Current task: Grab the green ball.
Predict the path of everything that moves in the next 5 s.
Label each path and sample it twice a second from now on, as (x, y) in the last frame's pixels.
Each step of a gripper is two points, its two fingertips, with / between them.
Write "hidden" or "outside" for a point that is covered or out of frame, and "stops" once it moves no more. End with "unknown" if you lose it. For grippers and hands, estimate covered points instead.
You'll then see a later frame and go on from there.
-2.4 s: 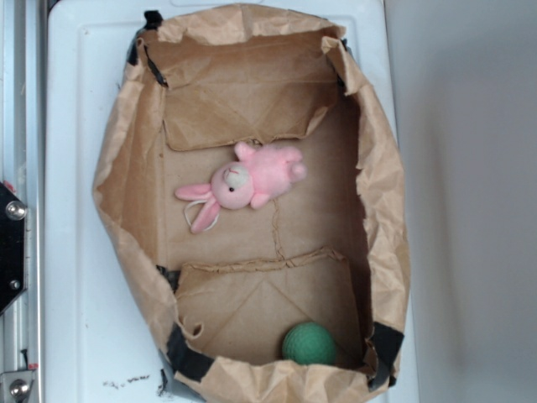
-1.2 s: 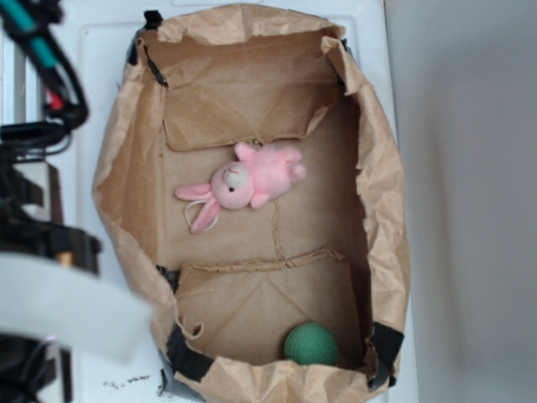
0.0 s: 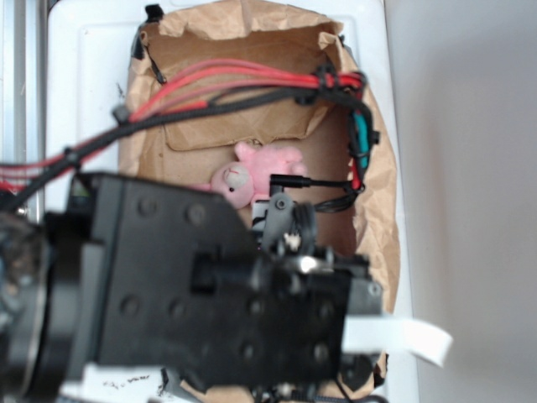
robot's right gripper: (336, 240)/(339, 333) (345, 242)/(338, 327) (333, 231)/(328, 321) (366, 178)/(364, 271) (331, 191)/(317, 274) (326, 198)/(315, 278) (329, 201)/(316, 281) (345, 207)/(303, 274) (364, 216)/(313, 276) (373, 244)/(311, 288) (361, 261)/(294, 297)

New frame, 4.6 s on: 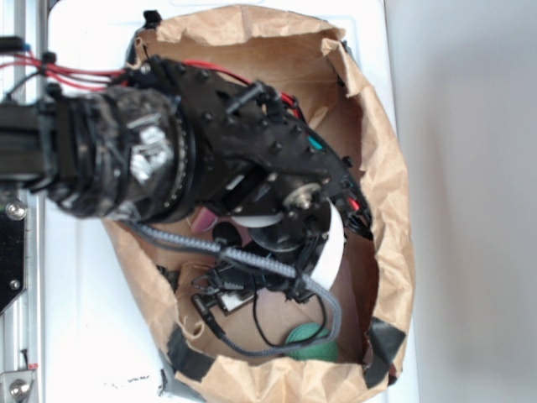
robot's right gripper: (372, 250)/(308, 291) (357, 265)/(290, 301) (366, 289)/(298, 326) (362, 326)/(292, 362) (376, 338)/(306, 377) (377, 338)/(307, 377) (389, 334)/(323, 373) (397, 351)/(328, 385) (397, 355)/(326, 383) (384, 354)/(310, 376) (377, 354)/(302, 375)

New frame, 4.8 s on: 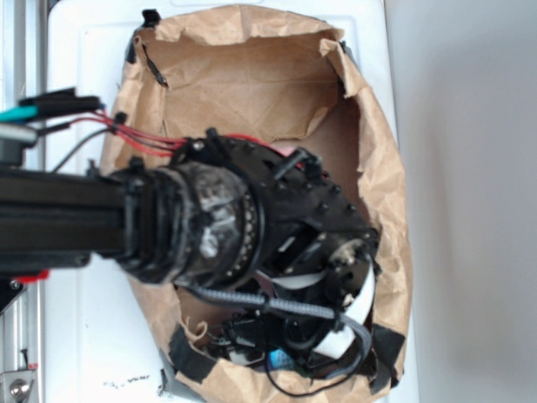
robot's right gripper: (379, 353)/(304, 374) (366, 361)/(291, 383) (360, 370)/(286, 391) (369, 379)/outside (374, 389)/outside (369, 381)/(317, 399) (381, 352)/(331, 374) (391, 331)/(345, 356) (401, 304)/(364, 331) (388, 275)/(367, 312) (372, 271)/(362, 314)

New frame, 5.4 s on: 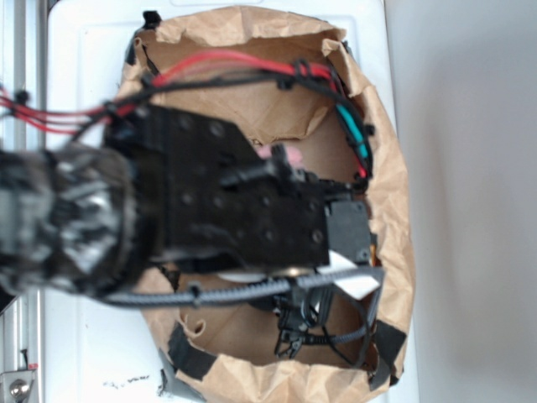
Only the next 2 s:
green ball: hidden hidden hidden (295, 199) (263, 185)
robot's right gripper: (376, 250)/(370, 295) (375, 226)/(369, 275) (393, 198)/(381, 251) (376, 162)/(355, 216) (357, 166)/(330, 220)

